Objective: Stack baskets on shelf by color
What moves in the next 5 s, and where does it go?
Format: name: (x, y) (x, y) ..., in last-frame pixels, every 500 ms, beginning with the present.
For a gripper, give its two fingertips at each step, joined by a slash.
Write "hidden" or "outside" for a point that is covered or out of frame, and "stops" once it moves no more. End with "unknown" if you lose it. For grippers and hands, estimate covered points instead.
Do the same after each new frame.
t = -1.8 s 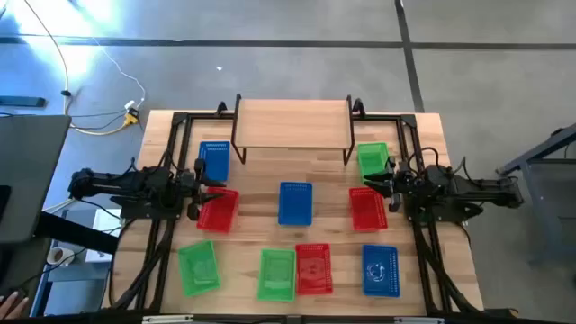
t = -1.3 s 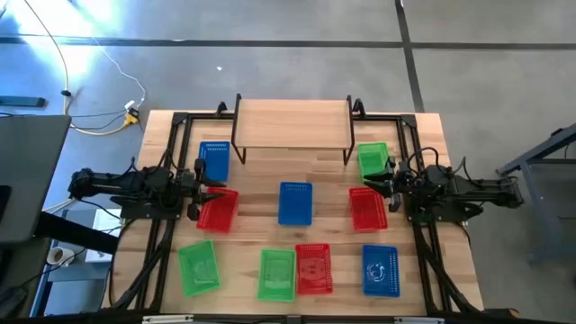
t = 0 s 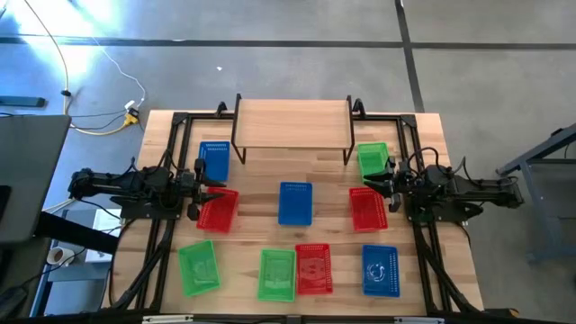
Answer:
robot's right gripper: (363, 182)/(363, 178) (363, 182)/(363, 178) (363, 182)/(363, 178) (363, 182)/(363, 177) (365, 176)/(364, 173) (370, 169)/(372, 167) (372, 190)/(375, 190) (382, 202)/(386, 202) (382, 203)/(386, 203) (380, 205)/(385, 204) (379, 209)/(383, 209)

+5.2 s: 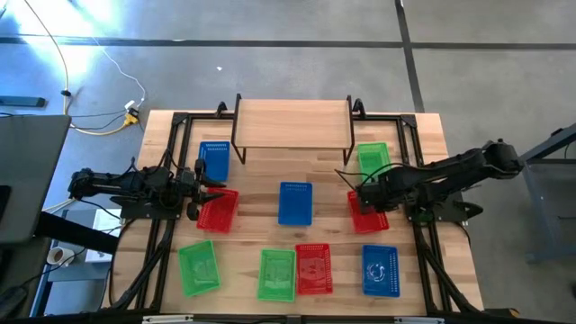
red plastic basket: (368, 211) (361, 209) (346, 197) (336, 161) (332, 118) (329, 99) (327, 116) (328, 120) stops
robot's right gripper: (381, 209)/(381, 209) (373, 206)/(373, 206) (359, 196)/(359, 196) (346, 159)/(346, 159) (345, 101)/(345, 101) (339, 105)/(339, 105) (339, 119)/(339, 119) (342, 122)/(342, 122) (340, 123)/(340, 123) (341, 123)/(342, 123) (343, 120)/(347, 121)

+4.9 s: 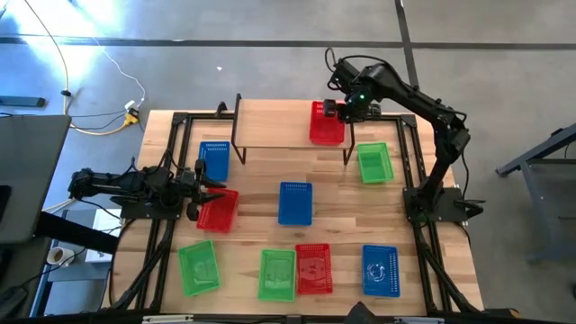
robot's left gripper: (227, 188)/(226, 195) (227, 188)/(226, 195) (222, 169)/(224, 175) (212, 150)/(216, 154) (209, 146)/(214, 149) (198, 154)/(204, 156) (196, 157)/(203, 158) (194, 158)/(200, 160) (194, 160)/(200, 162) (194, 164)/(199, 166) (196, 163)/(196, 164)
robot's right gripper: (341, 122)/(346, 123) (345, 119)/(350, 119) (348, 107)/(353, 105) (341, 110)/(345, 108) stops

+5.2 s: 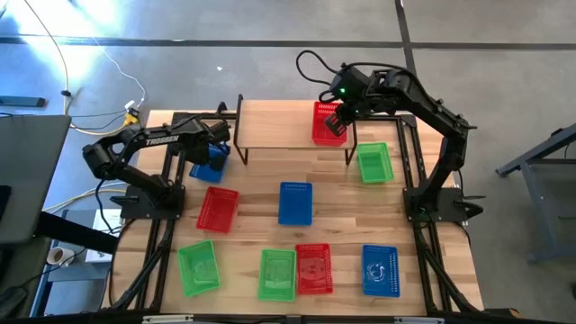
blue plastic basket: (210, 162) (207, 150) (205, 139) (211, 121) (227, 105) (244, 98) (252, 101) (253, 110) (255, 117) stops
robot's left gripper: (195, 162)/(196, 162) (195, 153)/(195, 154) (191, 143)/(192, 143) (197, 121)/(197, 121) (216, 103)/(217, 103) (231, 97)/(232, 97) (243, 106)/(243, 106) (240, 114)/(241, 114) (242, 121)/(242, 121) stops

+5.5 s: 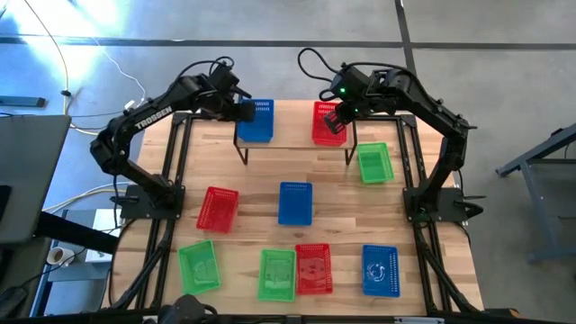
robot's left gripper: (239, 119)/(244, 119) (233, 112)/(238, 113) (234, 114)/(237, 117) (235, 127)/(238, 131) (237, 140)/(239, 144) (239, 152)/(240, 157) (238, 150)/(240, 155) stops
robot's right gripper: (339, 113)/(344, 109) (338, 116)/(342, 113) (341, 138)/(345, 134) (363, 157)/(368, 154) (363, 173)/(367, 171) (361, 177)/(366, 176) (365, 184)/(368, 181) (372, 184)/(373, 179) (371, 183)/(372, 178) (372, 185)/(373, 181) (375, 187)/(375, 186)

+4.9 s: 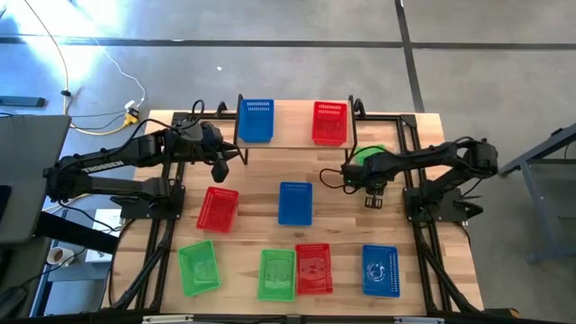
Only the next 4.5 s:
green plastic basket: (373, 166) (379, 167) (385, 160) (381, 134) (363, 102) (344, 78) (327, 78) (302, 99) (297, 109) (303, 112)
robot's right gripper: (374, 187)/(375, 185) (372, 185)/(372, 185) (375, 180)/(375, 180) (363, 156)/(363, 156) (347, 124)/(347, 124) (329, 100)/(329, 100) (315, 100)/(315, 100) (296, 123)/(296, 123) (290, 133)/(290, 133) (295, 134)/(295, 134)

